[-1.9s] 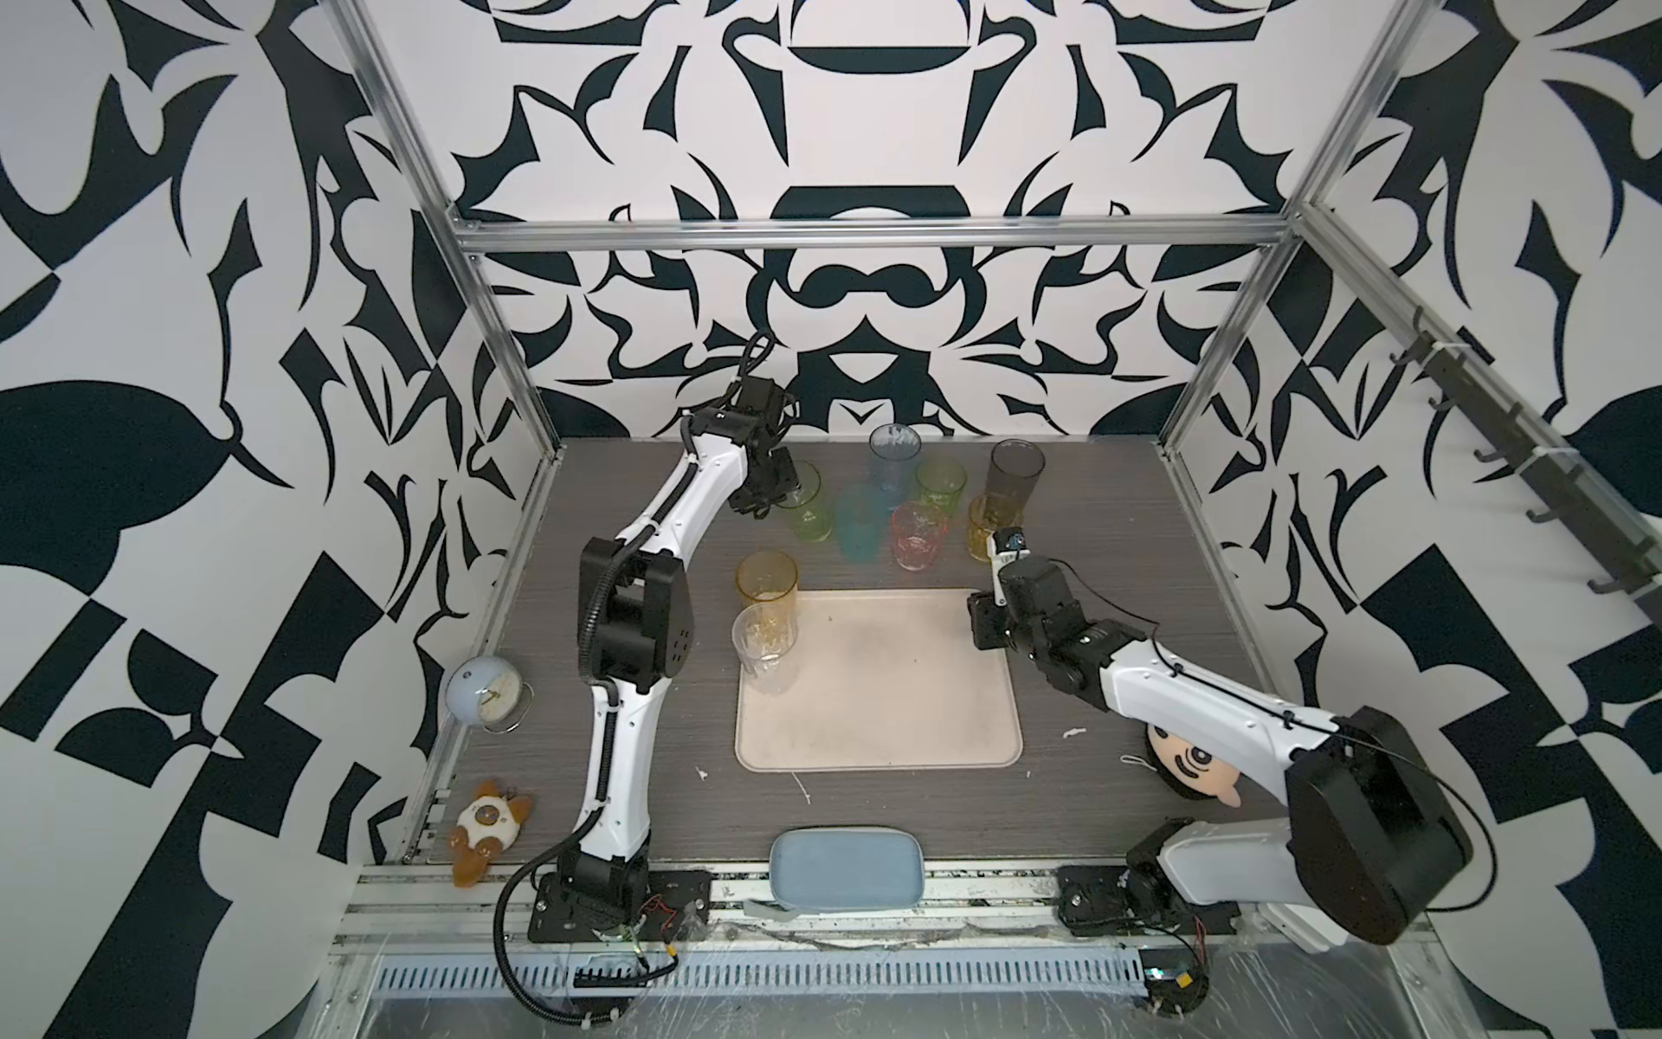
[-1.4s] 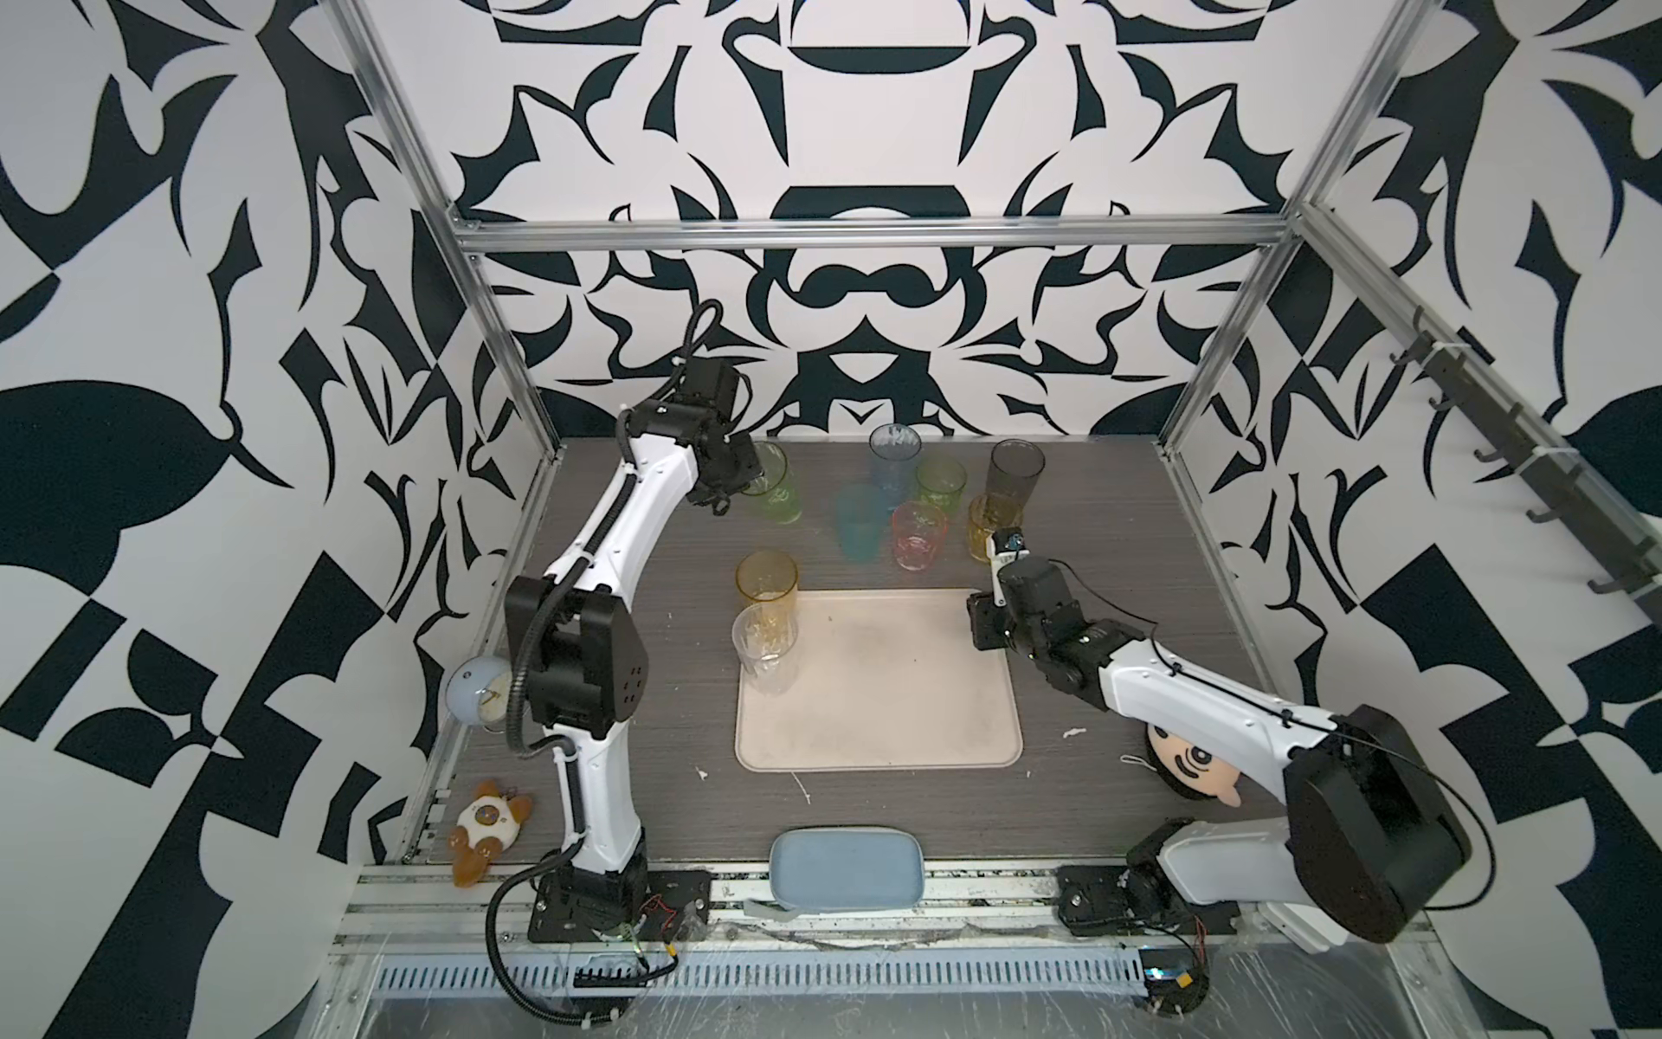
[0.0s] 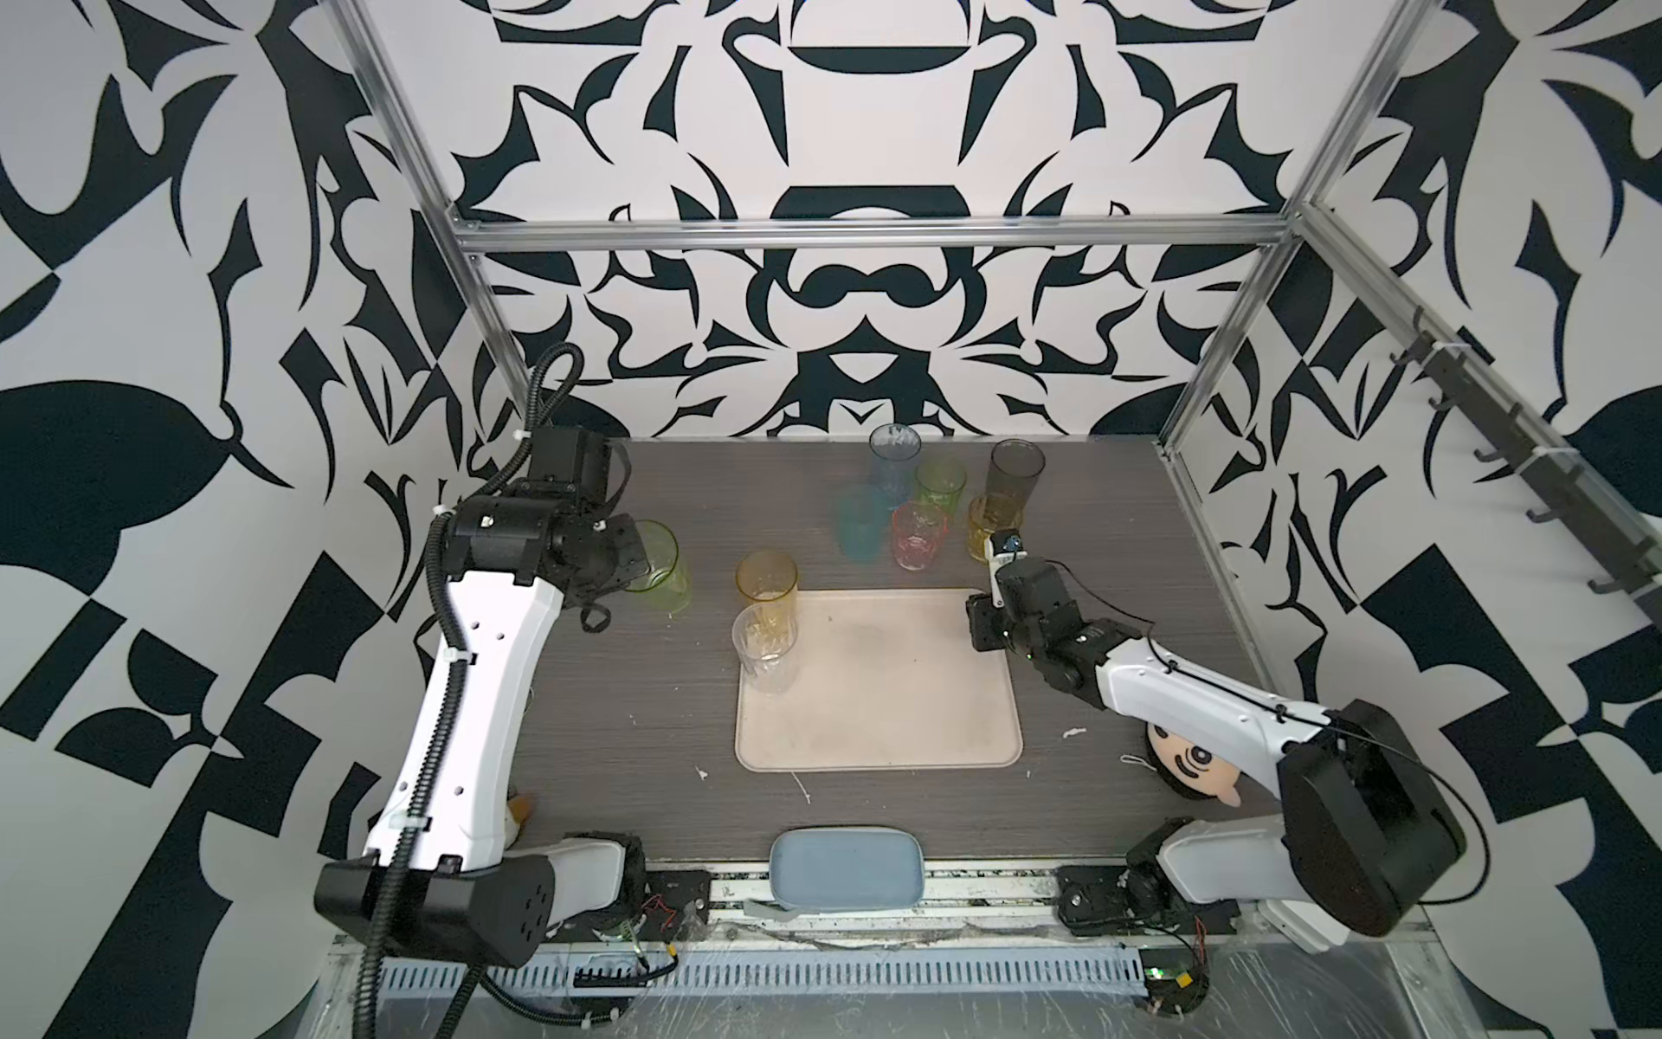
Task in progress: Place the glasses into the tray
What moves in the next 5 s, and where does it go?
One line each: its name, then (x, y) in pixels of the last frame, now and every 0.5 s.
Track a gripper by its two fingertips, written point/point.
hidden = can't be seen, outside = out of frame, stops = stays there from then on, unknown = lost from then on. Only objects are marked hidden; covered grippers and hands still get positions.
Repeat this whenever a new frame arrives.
tall green glass: (654, 566) (647, 631) (678, 673) (712, 701) (750, 708) (760, 710) stops
robot's left gripper: (608, 572)/(613, 570) (599, 635)/(605, 633) (619, 690)/(625, 689) (675, 701)/(681, 699) (718, 703)/(723, 702) (729, 703)/(734, 703) (730, 704)/(736, 704) (719, 680)/(750, 679) (678, 615)/(731, 612) (597, 599)/(674, 589) (585, 604)/(669, 597)
robot's right gripper: (967, 606)/(996, 602) (967, 610)/(995, 607) (967, 611)/(996, 608) (967, 611)/(996, 608) (967, 611)/(996, 608) (967, 611)/(996, 608) (967, 611)/(996, 608) (967, 612)/(996, 608) (977, 596)/(1007, 596) (976, 578)/(1007, 580) (933, 504)/(963, 507)

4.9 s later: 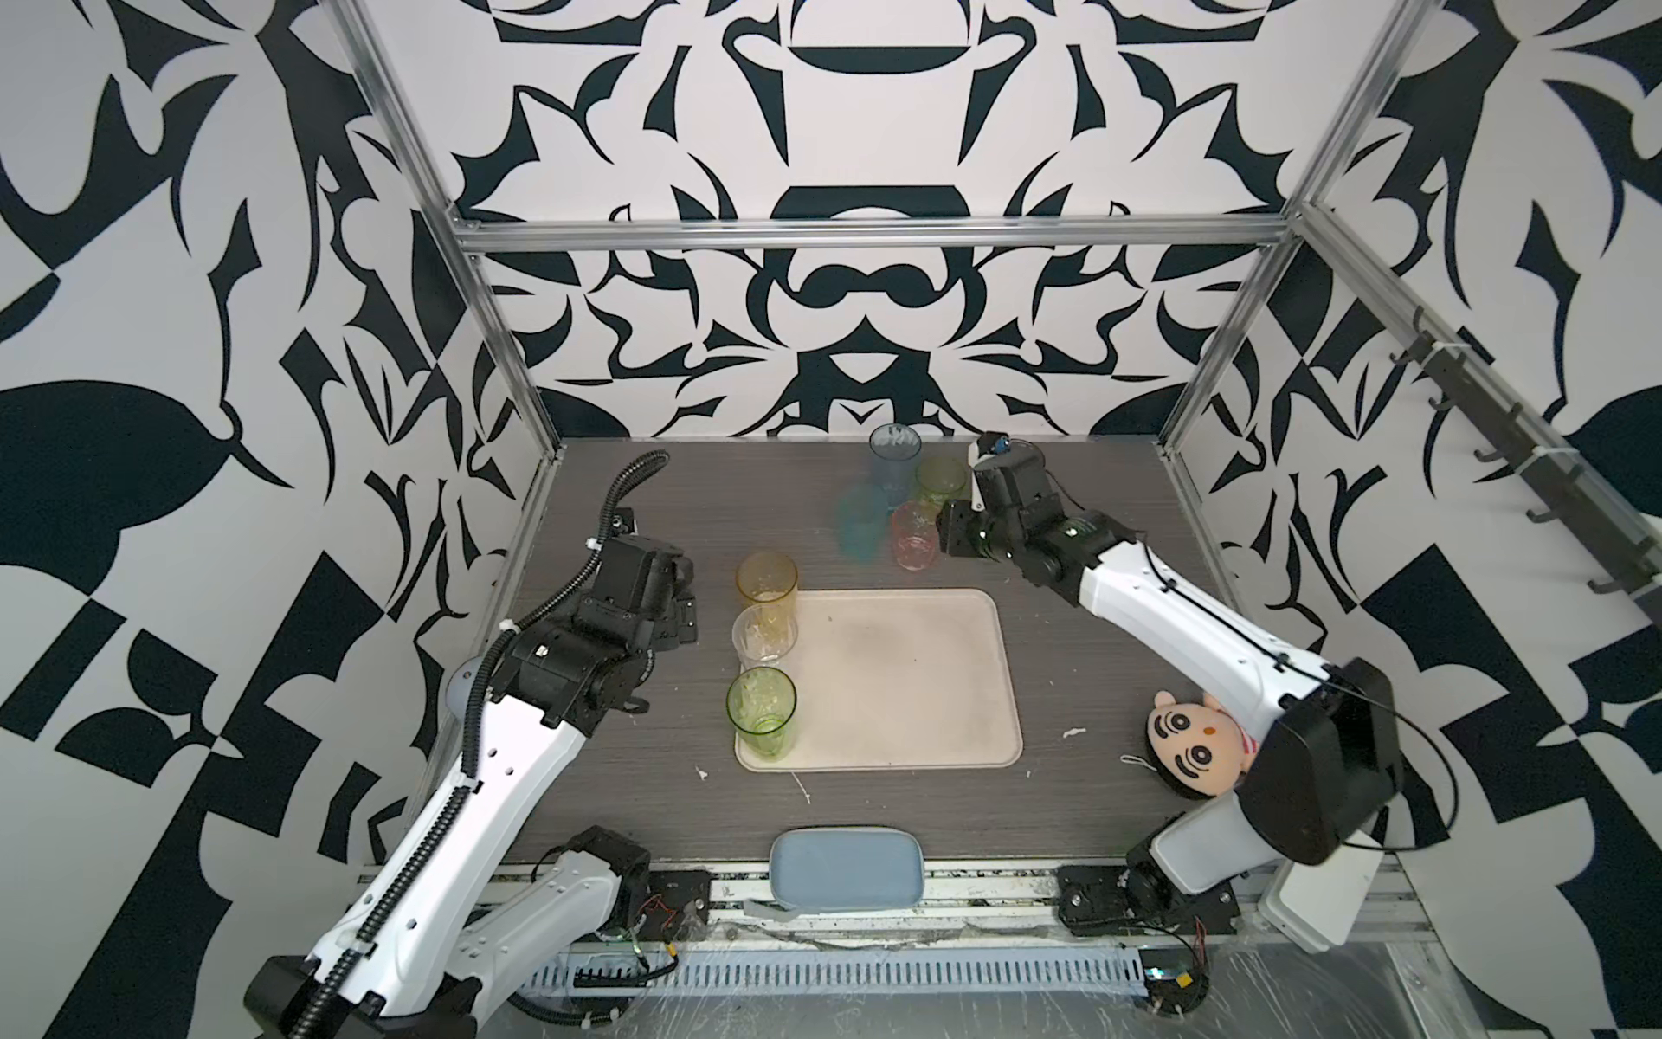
robot's right gripper: (938, 519)/(970, 521) (918, 447)/(947, 452) (914, 428)/(945, 434) (901, 429)/(935, 435) (894, 434)/(930, 441) (894, 438)/(924, 445) (896, 450)/(916, 455) (901, 452)/(910, 454) (905, 451)/(907, 452) (927, 410)/(929, 410) (939, 449)/(942, 449)

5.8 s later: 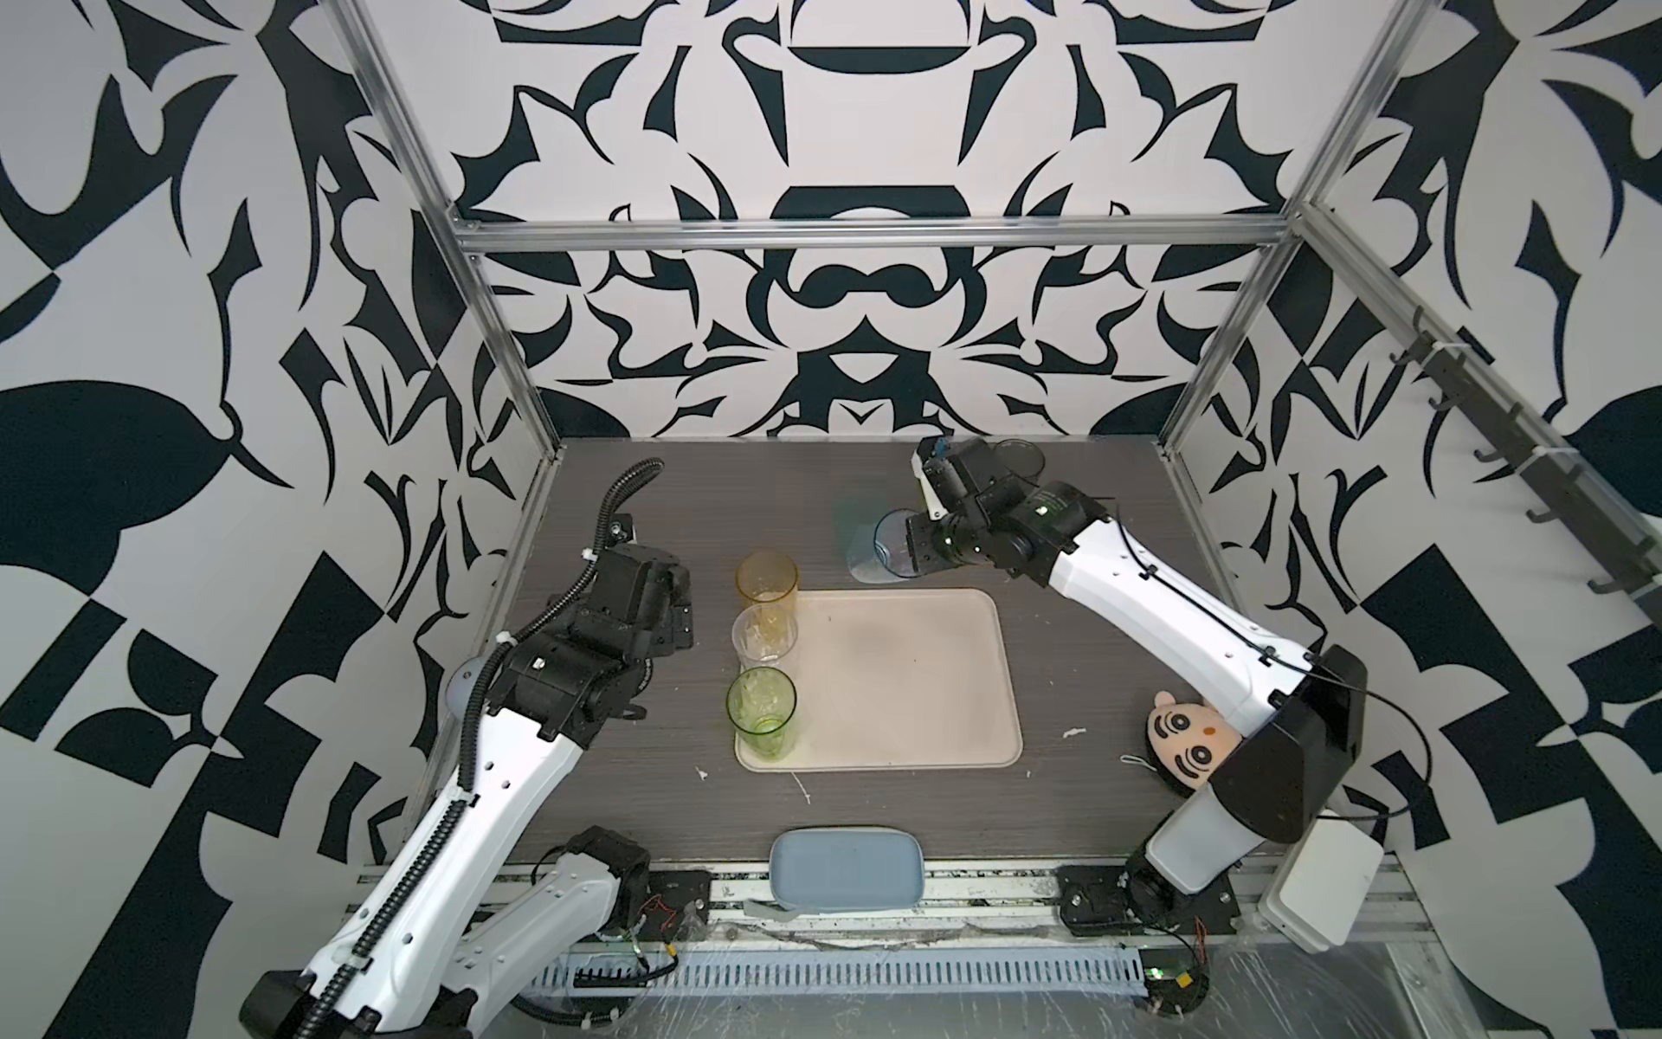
tall clear blue glass: (891, 548) (883, 577) (882, 598) stops
robot's right gripper: (921, 540)/(923, 539) (912, 568)/(915, 568) (909, 596)/(912, 595) (904, 593)/(906, 592) (895, 594)/(909, 590) (881, 579)/(912, 571) (875, 536)/(908, 526) (874, 490)/(906, 482) (890, 496)/(919, 491) (881, 505)/(906, 501) (871, 509)/(890, 507)

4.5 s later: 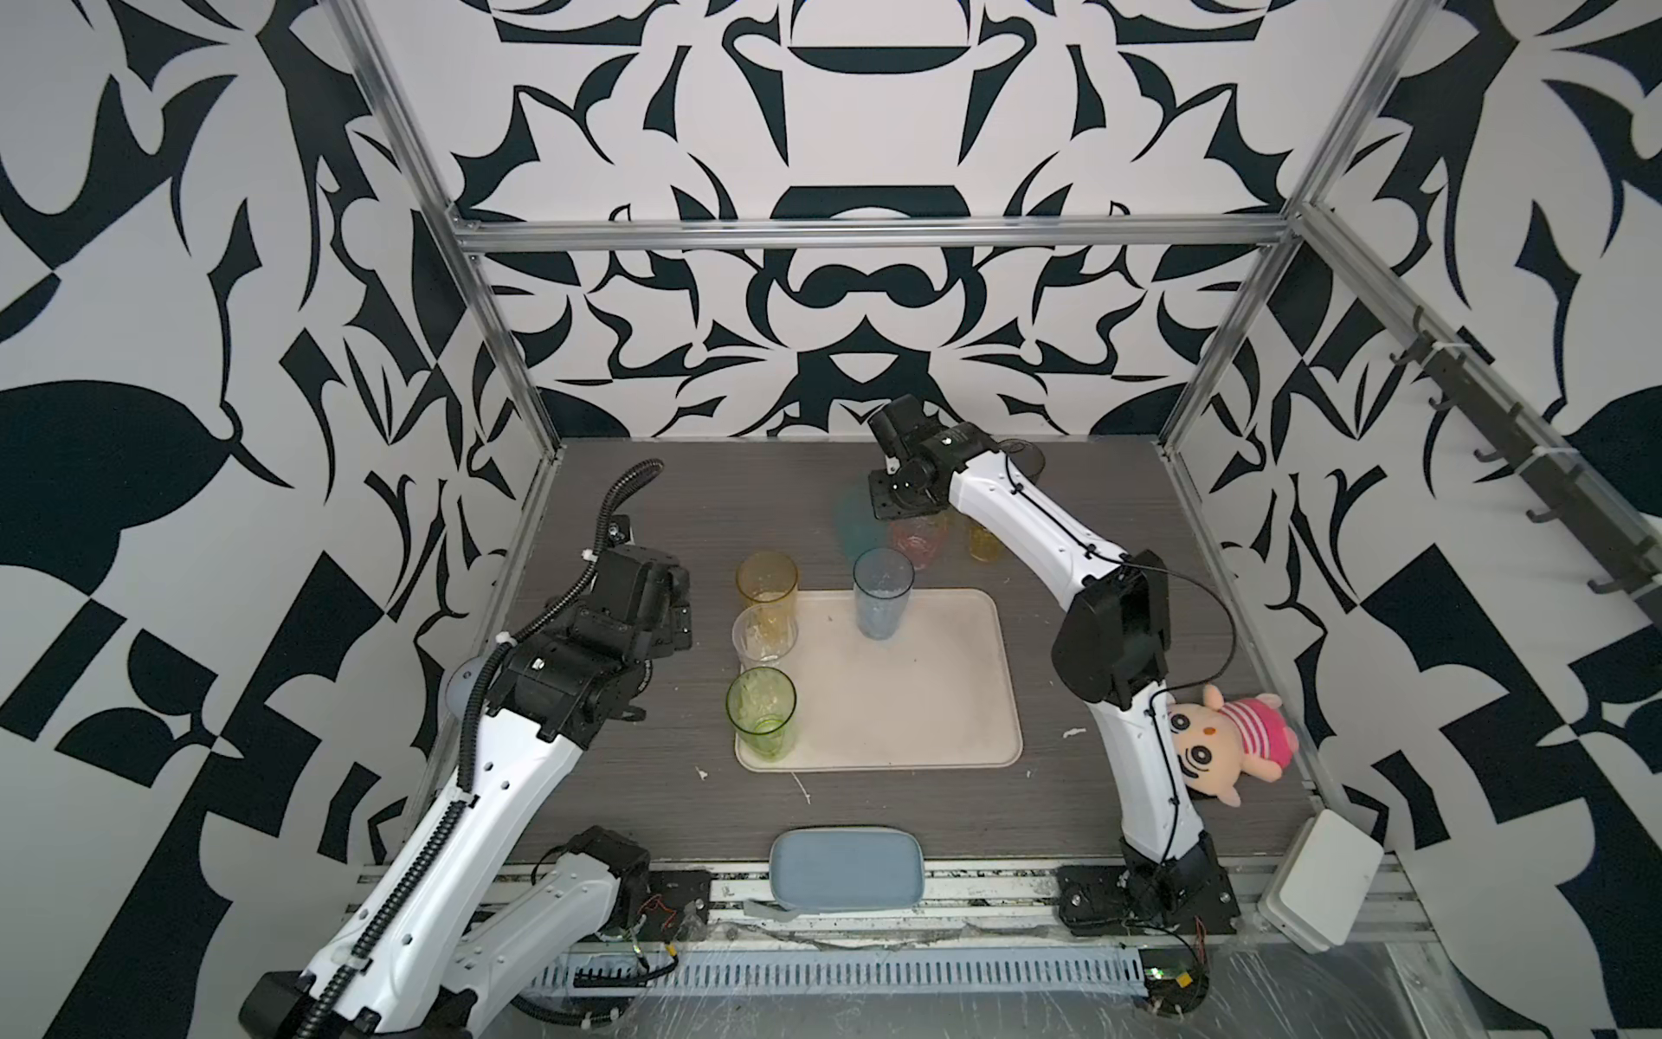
frosted teal glass: (860, 522) (860, 522) (860, 522) (859, 522) (854, 522) (853, 519) (858, 488) (883, 474) (930, 504) (964, 559) (956, 623)
robot's right gripper: (881, 505)/(906, 501) (871, 509)/(890, 507) (867, 511)/(884, 509) (868, 505)/(880, 504) (874, 507)/(877, 507) (875, 506)/(875, 506) (882, 478)/(882, 478) (911, 463)/(912, 463) (965, 492)/(966, 492) (1008, 550)/(1009, 550) (987, 611)/(988, 611)

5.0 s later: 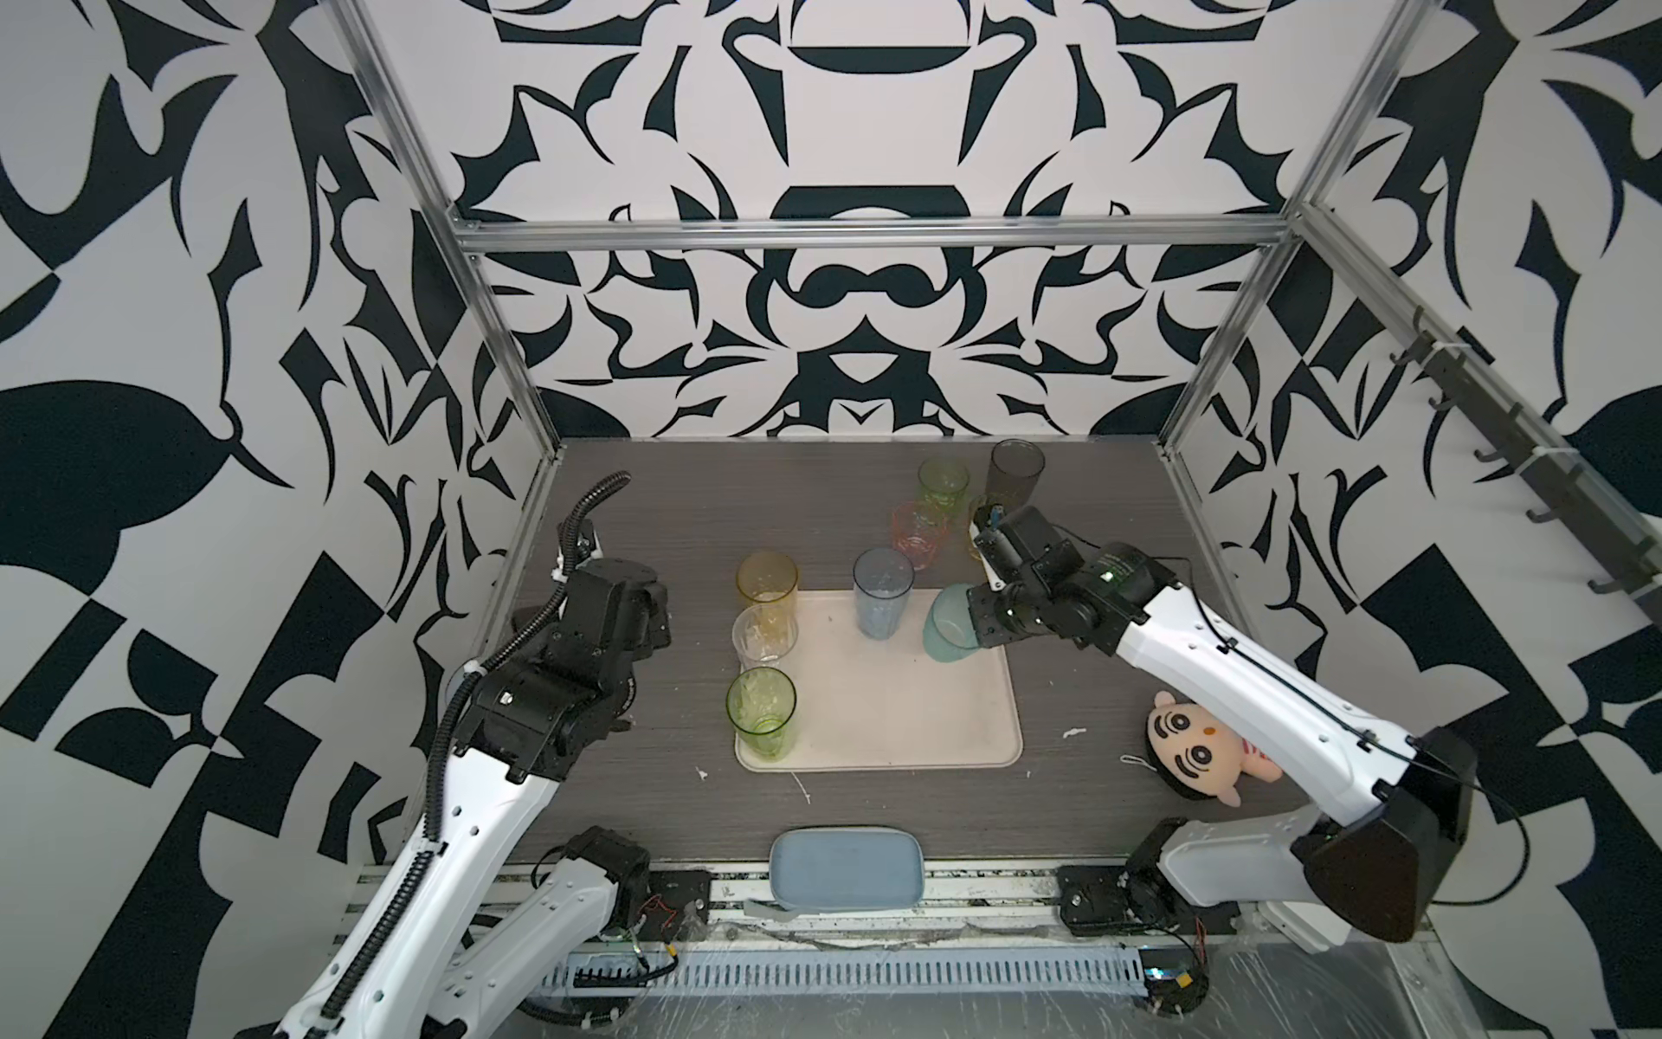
frosted teal glass: (956, 623) (917, 634) (904, 644) (890, 649) stops
robot's right gripper: (988, 611)/(988, 611) (948, 623)/(948, 623) (934, 637)/(935, 637) (919, 648)/(920, 648) (914, 646)/(915, 646) (902, 639)/(919, 635) (907, 604)/(931, 598) (942, 547)/(969, 541) (1020, 482)/(1055, 484) (1049, 470)/(1084, 479) (1037, 459)/(1073, 470)

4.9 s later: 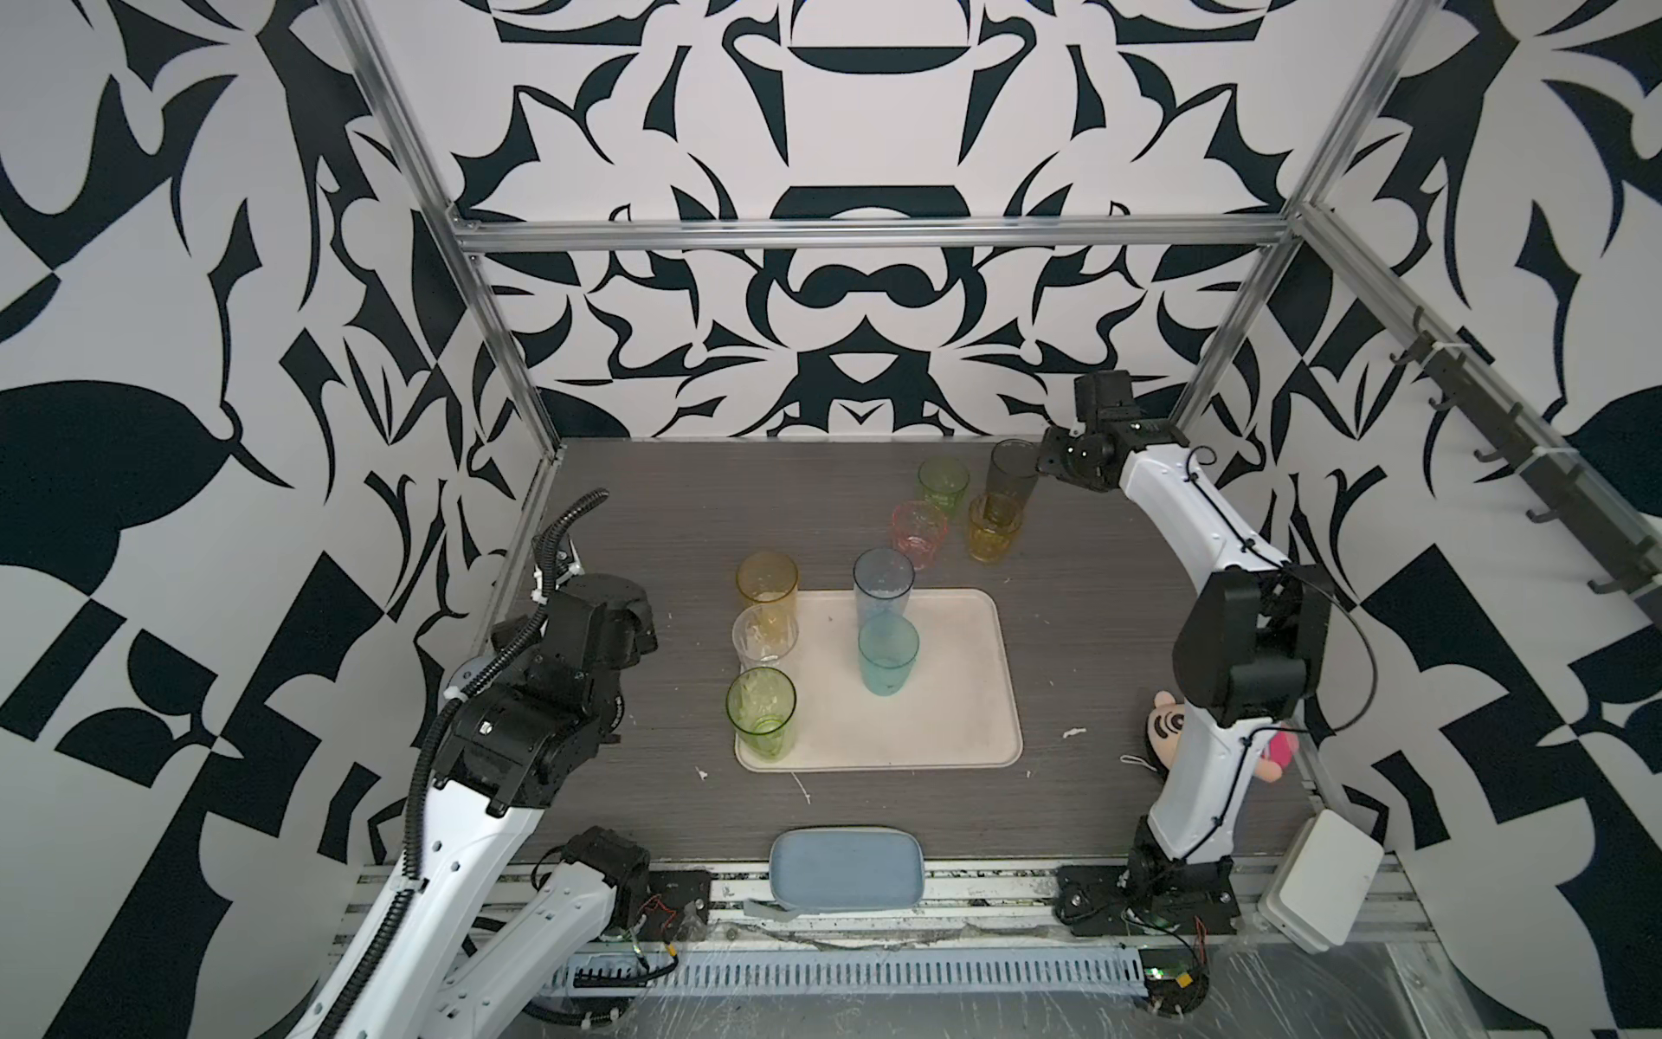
tall smoky grey glass: (1010, 483) (1010, 483) (1010, 483) (1010, 483) (1008, 478) (1030, 473) (1056, 452) (1032, 512) (1004, 575) (979, 639) (953, 700)
robot's right gripper: (1041, 457)/(1076, 468) (1030, 463)/(1064, 474) (1028, 466)/(1055, 475) (1027, 469)/(1044, 475) (1039, 476)/(1039, 476) (1061, 482)/(1061, 482) (1095, 457)/(1096, 457) (1070, 515)/(1071, 515) (1043, 576)/(1044, 576) (1029, 651)/(1030, 650) (985, 693)/(985, 693)

